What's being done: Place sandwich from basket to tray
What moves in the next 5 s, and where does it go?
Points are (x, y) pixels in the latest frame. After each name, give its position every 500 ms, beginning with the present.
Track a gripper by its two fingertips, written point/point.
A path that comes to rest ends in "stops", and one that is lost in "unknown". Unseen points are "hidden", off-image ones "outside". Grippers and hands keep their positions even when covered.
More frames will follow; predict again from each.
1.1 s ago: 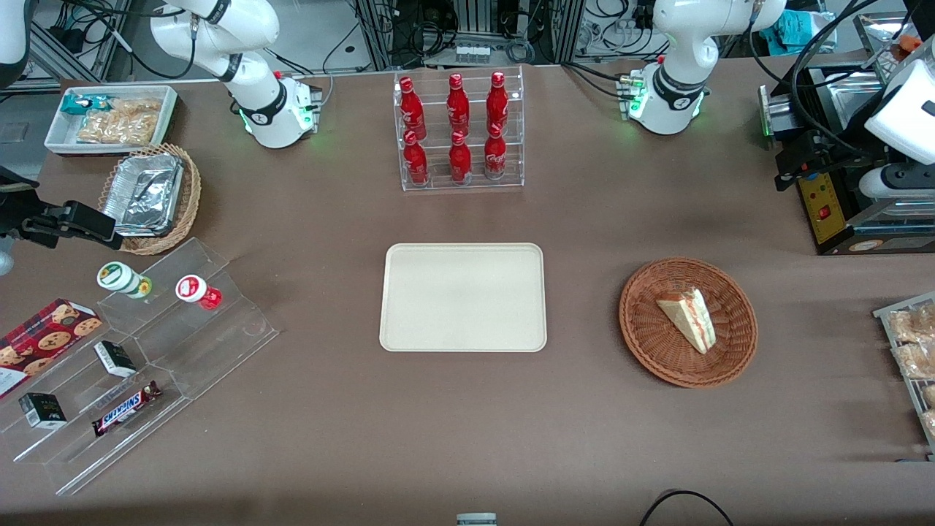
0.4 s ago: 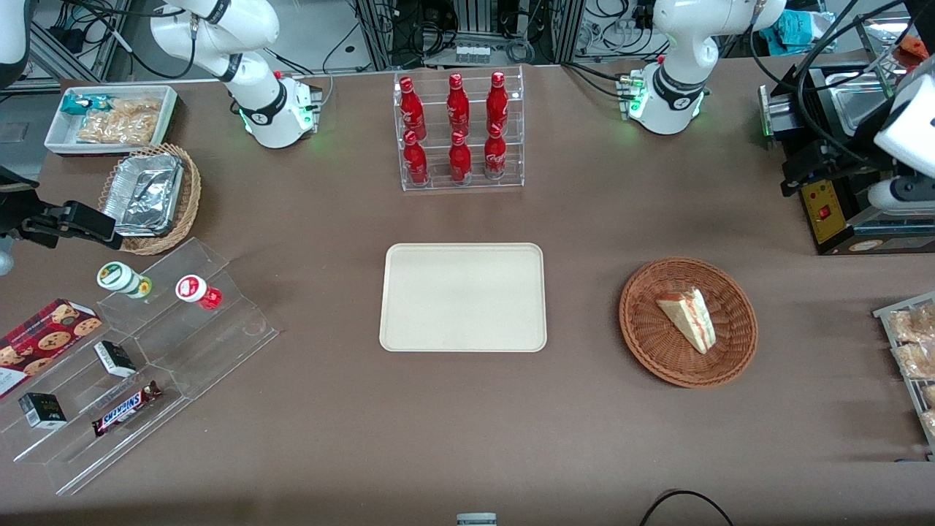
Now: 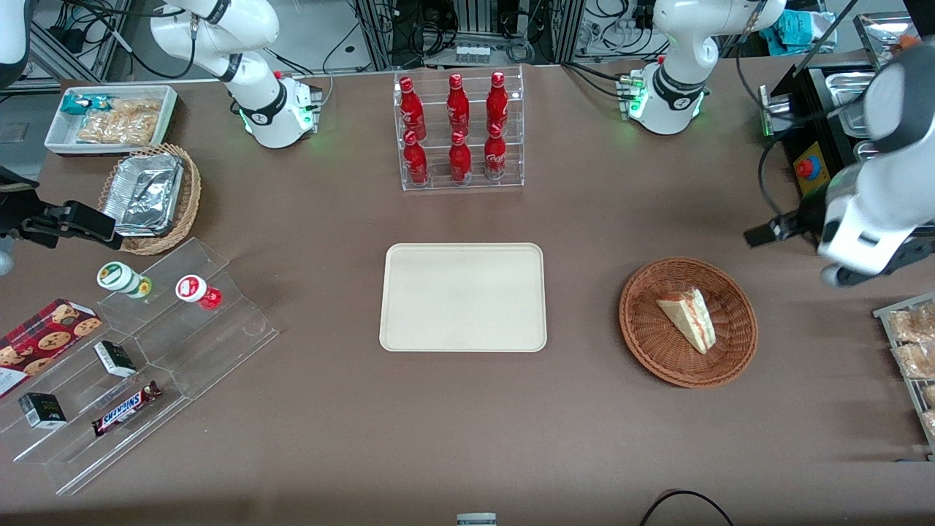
wedge sandwich: (690, 319) (690, 319) (690, 319) (688, 320) (655, 323) (571, 319) (533, 311) (495, 304) (470, 300) stops
gripper: (749, 239)/(797, 219) (686, 301)/(721, 276) (675, 316)/(705, 291) (672, 323)/(697, 300) (657, 318)/(669, 310) (544, 299)/(553, 296) (478, 292)/(486, 291) (469, 290)/(478, 289) (457, 289)/(491, 284) (564, 296)/(611, 288) (702, 241)/(754, 235)

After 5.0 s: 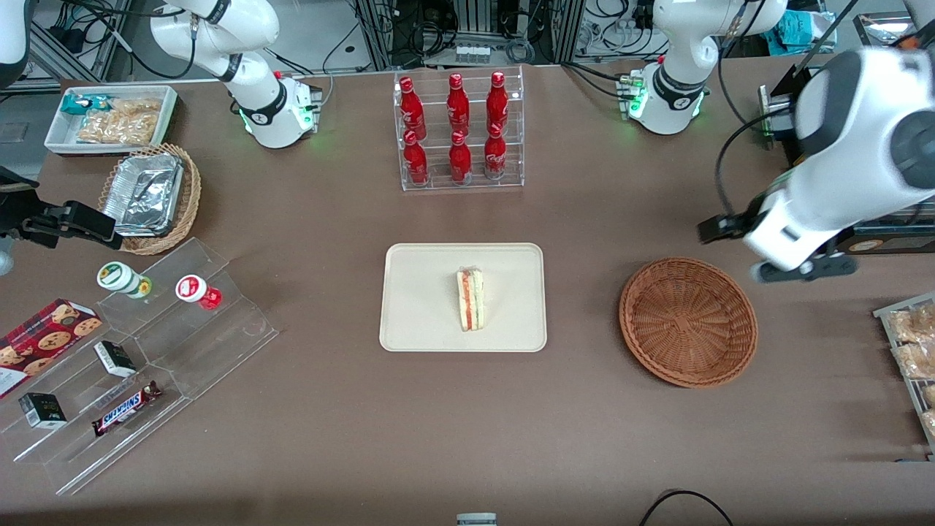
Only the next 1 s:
gripper: (706, 239)/(758, 233) (766, 214)/(822, 209) (761, 208)/(821, 206)

